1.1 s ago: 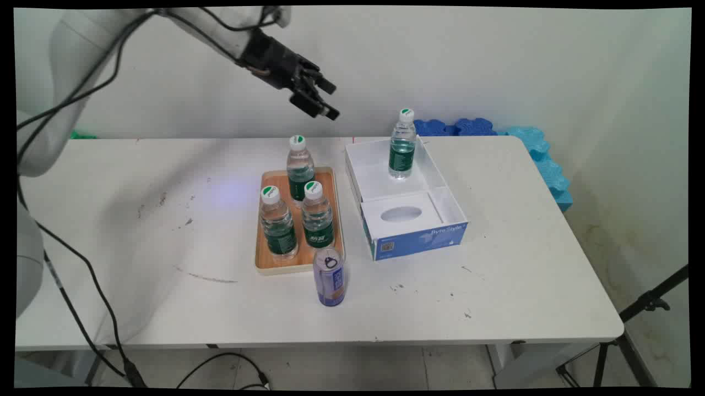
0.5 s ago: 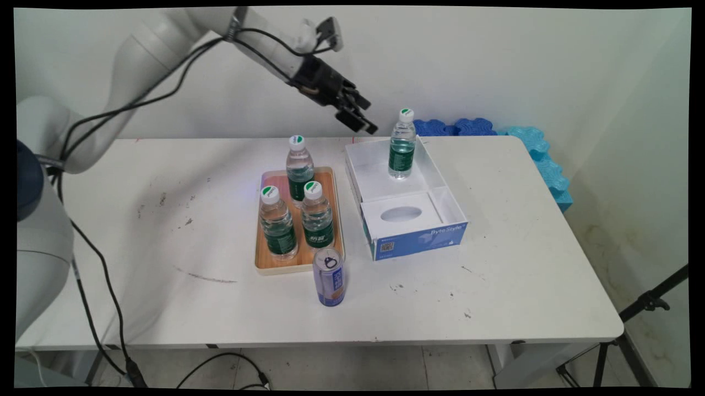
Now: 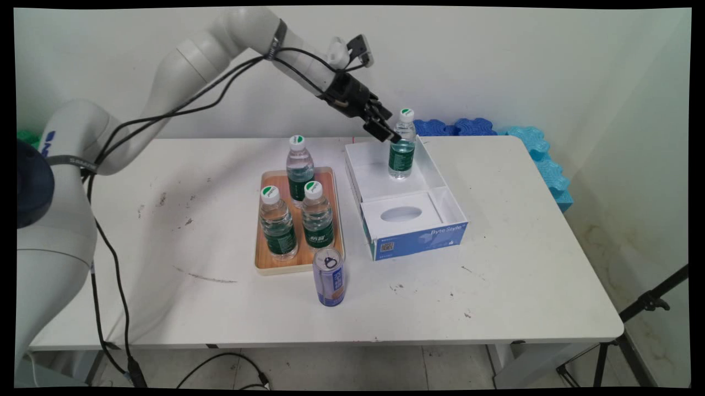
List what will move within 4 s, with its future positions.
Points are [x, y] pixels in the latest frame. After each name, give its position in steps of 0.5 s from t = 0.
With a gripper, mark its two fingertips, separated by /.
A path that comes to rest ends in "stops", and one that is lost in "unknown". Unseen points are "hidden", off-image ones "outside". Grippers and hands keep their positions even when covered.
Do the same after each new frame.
water bottle with green label: [402, 146] [403, 144] [398, 125] [374, 89] [316, 91] [277, 117] [266, 150] [269, 169] [273, 176]
black robot gripper: [397, 139]/[389, 116] [405, 139]/[398, 120] [399, 120]/[394, 106] [373, 83]/[370, 68] [313, 86]/[311, 71] [273, 112]/[272, 97] [261, 146]/[262, 129] [264, 167]/[263, 147] [268, 176]/[266, 152]

